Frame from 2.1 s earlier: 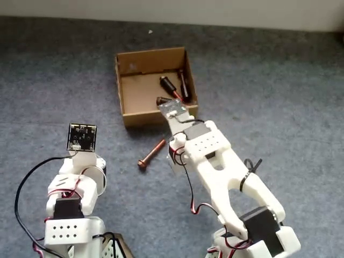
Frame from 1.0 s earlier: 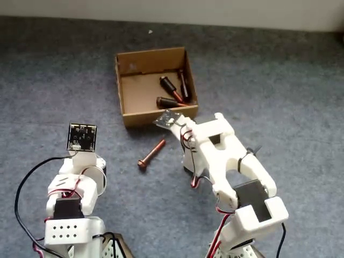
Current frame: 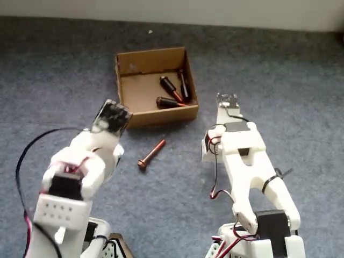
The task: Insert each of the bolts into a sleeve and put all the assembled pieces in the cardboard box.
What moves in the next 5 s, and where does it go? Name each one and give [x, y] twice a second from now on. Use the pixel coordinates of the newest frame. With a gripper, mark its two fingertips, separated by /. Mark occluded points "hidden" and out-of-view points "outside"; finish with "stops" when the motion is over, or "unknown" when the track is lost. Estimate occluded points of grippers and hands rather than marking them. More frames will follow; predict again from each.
copper bolt: [152, 154] [152, 154] [152, 154] [151, 150] [154, 128] [140, 143] [140, 143] hidden hidden hidden [133, 129]
left gripper: [101, 162]/[111, 167] [134, 144]/[148, 154] [142, 152]/[156, 161] [146, 147]/[153, 152] [123, 143]/[138, 142] [108, 145]/[124, 145] [130, 139]/[143, 148] [136, 141]/[145, 150] [138, 143]/[143, 148] [134, 139]/[140, 143] [126, 126]/[135, 128]
right gripper: [217, 160]/[226, 159] [239, 152]/[248, 154] [240, 152]/[249, 154] [240, 154]/[249, 156] [240, 154]/[249, 156] [240, 154]/[249, 156] [240, 154]/[249, 156] [240, 154]/[249, 156] [238, 154]/[247, 156] [224, 151]/[234, 152] [191, 151]/[202, 149]

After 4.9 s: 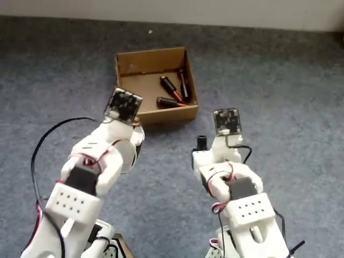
copper bolt: [135, 133] [123, 112] [146, 123] [148, 127] [152, 131] [158, 137] [172, 142] [188, 148] [190, 133] [181, 113] [170, 101]
black sleeve: [202, 145] [173, 146] [160, 152] [160, 152] [160, 152] [162, 150] [173, 144] [189, 146] [190, 131] [180, 112] [166, 101]
left gripper: [128, 132]/[137, 134] [117, 102]/[127, 103] [140, 114]/[151, 115] [143, 117]/[153, 118] [146, 120]/[157, 122] [153, 126]/[164, 128] [136, 127]/[156, 132] [98, 140]/[114, 143] [86, 162]/[95, 163] [89, 171]/[97, 172] [90, 172]/[97, 173]
right gripper: [197, 151]/[207, 149] [167, 152]/[179, 146] [154, 157]/[164, 149] [154, 158]/[164, 149] [155, 158]/[165, 148] [158, 156]/[168, 147] [168, 147]/[180, 142] [181, 149]/[194, 145] [184, 137]/[196, 134] [176, 118]/[188, 114] [169, 104]/[179, 99]

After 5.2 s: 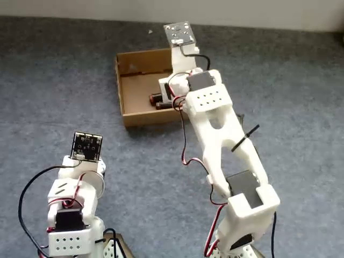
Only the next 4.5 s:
left gripper: [90, 172]/[97, 173] [90, 172]/[97, 173] [90, 172]/[97, 173] [90, 172]/[97, 173] [90, 172]/[97, 173] [90, 172]/[97, 173] [91, 193]/[98, 194] [91, 197]/[98, 198] stops
right gripper: [166, 99]/[175, 94] [183, 110]/[199, 104] [197, 140]/[209, 136] [203, 164]/[212, 162] [205, 169]/[214, 168] [205, 158]/[212, 157] [207, 179]/[214, 178] [207, 183]/[214, 182] stops

